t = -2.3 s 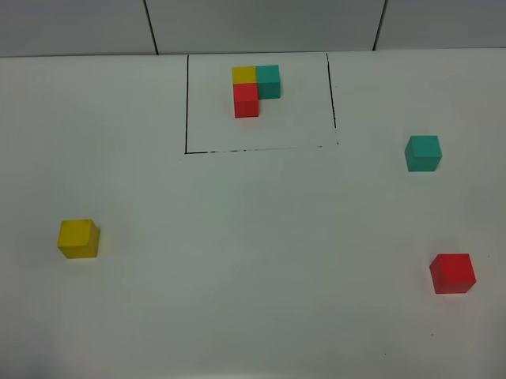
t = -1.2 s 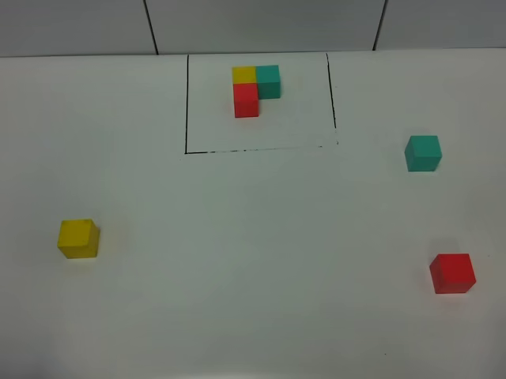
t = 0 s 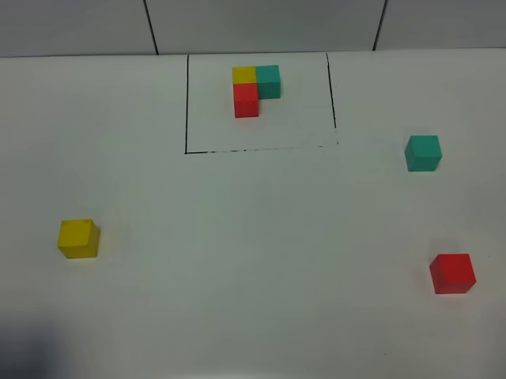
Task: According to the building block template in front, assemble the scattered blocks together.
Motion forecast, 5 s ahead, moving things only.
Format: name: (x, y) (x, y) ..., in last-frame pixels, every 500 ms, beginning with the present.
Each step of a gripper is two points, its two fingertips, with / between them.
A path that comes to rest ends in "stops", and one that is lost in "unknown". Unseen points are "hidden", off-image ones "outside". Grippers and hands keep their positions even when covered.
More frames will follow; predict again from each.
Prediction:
yellow cube: (78, 238) (78, 238) (78, 238) (78, 238) (78, 238) (77, 238) (107, 216) (173, 189) (225, 183) (251, 184) (273, 185)
left gripper: outside (29, 235)/(1, 239) (64, 235)/(14, 240) (97, 236)/(27, 240) (95, 241)/(40, 245) (93, 247)/(52, 250) (116, 227)/(94, 218) (176, 205)/(165, 187) (223, 199)/(220, 179) (246, 201)/(246, 180) (267, 205)/(267, 181)

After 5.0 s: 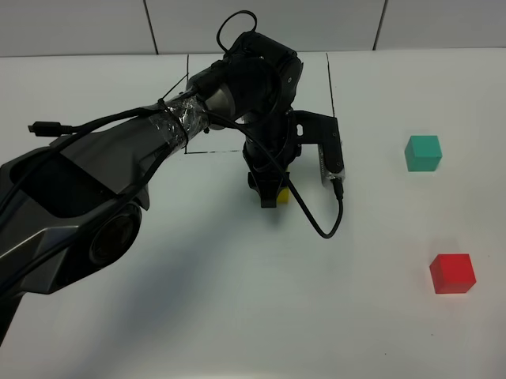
left gripper: (269, 205)/(269, 182) (269, 205)/(269, 182) (270, 204)/(267, 177) (245, 168)/(239, 142) (203, 110)/(193, 89) (73, 79)/(46, 66) outside outside outside outside outside

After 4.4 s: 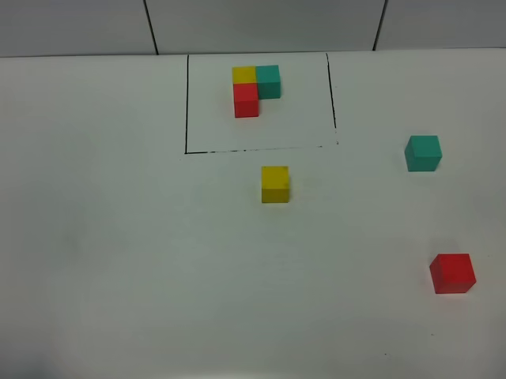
right gripper: outside outside outside outside outside outside (445, 175)/(489, 166) (407, 150)/(470, 139) (397, 148)/(462, 141) (401, 159)/(462, 154) (416, 163)/(455, 158)

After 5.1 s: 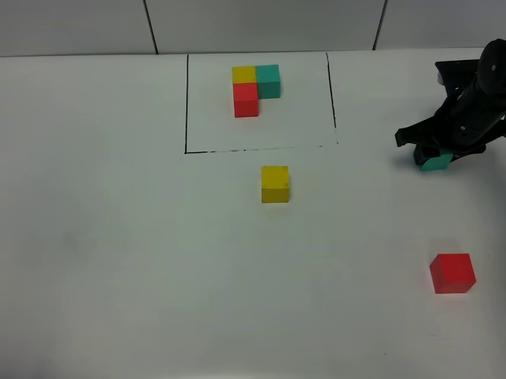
teal cube: (434, 152) (392, 173) (347, 180) (321, 179) (315, 181) (310, 183) (307, 185) stops
right gripper: (419, 163)/(453, 159) (389, 187)/(401, 170) (351, 195)/(352, 173) (327, 194)/(327, 171) (320, 196)/(321, 173) (314, 199)/(315, 175) (311, 201)/(311, 177) (309, 202)/(310, 178) (306, 201)/(307, 177) (308, 202)/(308, 177) (309, 207)/(308, 173)

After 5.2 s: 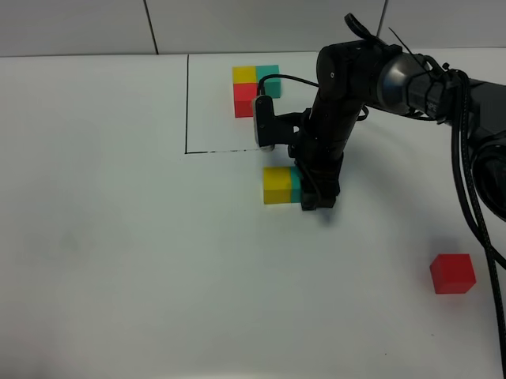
red cube: (452, 273) (452, 273) (452, 273) (452, 273) (452, 273) (440, 271) (371, 255) (293, 224) (278, 218) (278, 216) (279, 213)
right gripper: (309, 208)/(308, 171) (328, 192)/(325, 161) (405, 222)/(459, 204) (428, 269)/(485, 254) (426, 283)/(486, 272) (415, 284)/(470, 277) (352, 268)/(393, 267) (275, 237)/(312, 233) (261, 230)/(296, 228) (262, 229)/(297, 227) (262, 226)/(297, 224)

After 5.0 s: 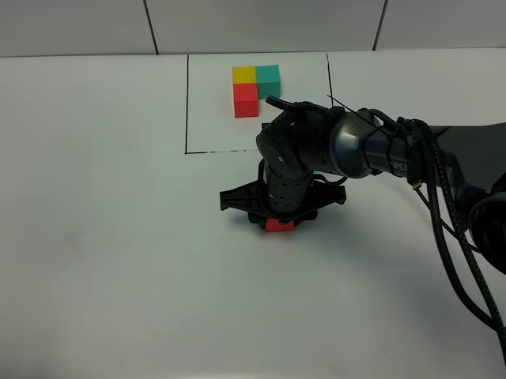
right gripper: (263, 226)/(297, 223) (262, 226)/(297, 223) (262, 222)/(296, 220) (262, 222)/(296, 220) (255, 223)/(303, 217) (252, 225)/(315, 216) (272, 222)/(337, 214) (351, 190)/(414, 183) (425, 159)/(484, 153) outside outside

